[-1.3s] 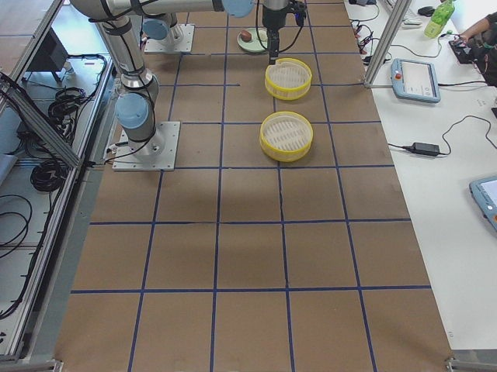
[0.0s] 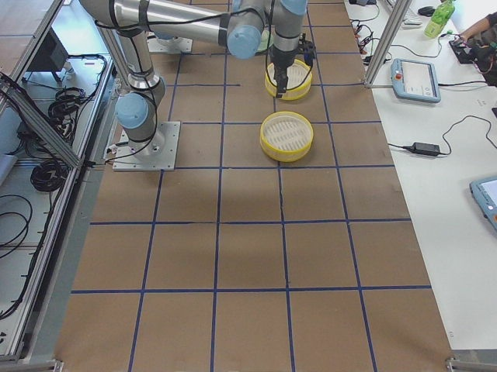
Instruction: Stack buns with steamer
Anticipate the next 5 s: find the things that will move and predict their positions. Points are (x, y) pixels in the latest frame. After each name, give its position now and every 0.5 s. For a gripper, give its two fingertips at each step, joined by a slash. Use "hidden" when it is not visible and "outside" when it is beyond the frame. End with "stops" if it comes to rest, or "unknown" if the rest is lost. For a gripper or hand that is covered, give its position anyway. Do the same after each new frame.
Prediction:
yellow steamer basket: (286, 136) (286, 136) (286, 136) (286, 136) (286, 136) (288, 135) (290, 134) (291, 128) (293, 100) (295, 74) (293, 69)
white bun: hidden (259, 34) (259, 33) (260, 31) (260, 29) (266, 43) (272, 56) (276, 68) hidden hidden hidden
left gripper: outside (264, 39)/(266, 34) (265, 37)/(267, 32) (266, 34)/(268, 29) (268, 30)/(269, 26) (275, 40)/(274, 35) (283, 49)/(278, 45) (289, 57)/(282, 53) outside outside outside
right gripper: (279, 98)/(283, 92) (292, 137)/(298, 131) (298, 154)/(303, 149) (296, 156)/(301, 152) (295, 158)/(300, 154) (295, 156)/(299, 153) (295, 155)/(299, 152) (294, 149)/(299, 146) (293, 118)/(297, 115) (292, 91)/(295, 87) (286, 82)/(288, 78)

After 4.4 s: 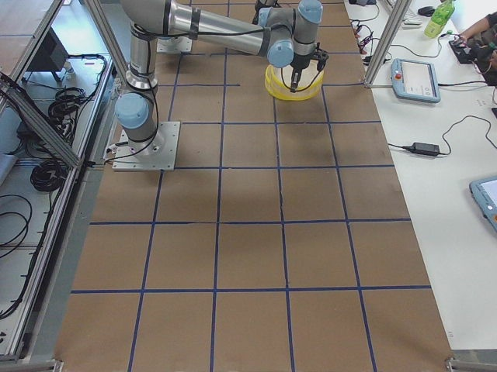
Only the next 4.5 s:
yellow steamer basket: (295, 75) (293, 70) (291, 67) stops
brown bun: hidden hidden hidden hidden hidden hidden hidden (285, 60) (278, 60) (273, 60)
right gripper: (293, 92)/(296, 88) (287, 83)/(289, 79) (283, 79)/(285, 75) (281, 79)/(283, 75) (281, 80)/(283, 76) (282, 81)/(283, 77) (283, 84)/(286, 79) (286, 84)/(289, 79) (273, 66)/(276, 62) (266, 57)/(269, 52)

